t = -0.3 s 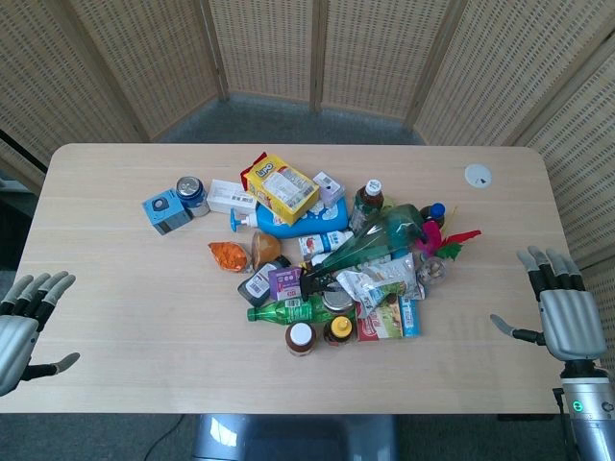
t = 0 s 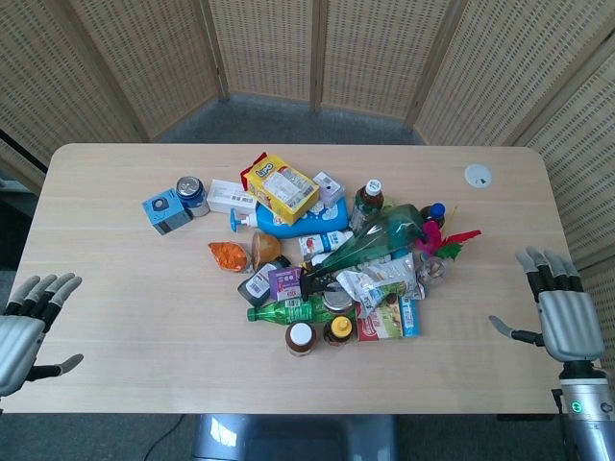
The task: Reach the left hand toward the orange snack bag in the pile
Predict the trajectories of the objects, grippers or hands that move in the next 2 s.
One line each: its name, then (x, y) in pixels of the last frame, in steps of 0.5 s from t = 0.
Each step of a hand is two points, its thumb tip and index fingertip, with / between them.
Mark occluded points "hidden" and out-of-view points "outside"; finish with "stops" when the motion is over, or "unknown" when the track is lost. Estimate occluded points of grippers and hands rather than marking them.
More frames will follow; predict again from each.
left robot hand: (82, 356)/(81, 279) (108, 337)/(119, 267) (160, 305)/(177, 246) (204, 289)/(221, 242) (222, 283)/(236, 249)
right robot hand: (490, 318)/(518, 254) (504, 321)/(536, 258) (523, 324)/(561, 262) (538, 326)/(580, 265) (549, 329)/(594, 267)

